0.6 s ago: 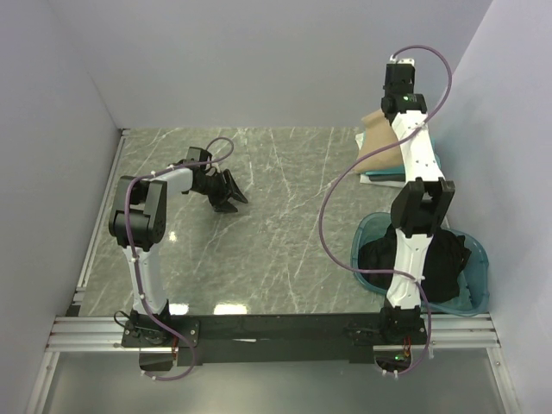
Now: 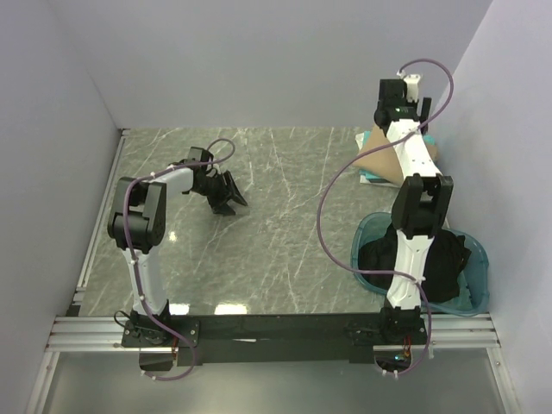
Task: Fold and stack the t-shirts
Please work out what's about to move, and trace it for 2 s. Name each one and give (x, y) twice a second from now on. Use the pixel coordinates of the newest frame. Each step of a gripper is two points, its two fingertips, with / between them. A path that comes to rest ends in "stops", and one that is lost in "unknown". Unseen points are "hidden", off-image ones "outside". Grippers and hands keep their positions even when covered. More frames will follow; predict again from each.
robot's left gripper: (235, 212)/(246, 204) (227, 201)/(239, 194) (212, 179)/(228, 172) (197, 181)/(217, 172) (195, 179)/(216, 171)
robot's right gripper: (403, 124)/(428, 127) (394, 121)/(423, 130) (316, 157)/(344, 160) (291, 194)/(318, 196) (300, 195)/(327, 200)

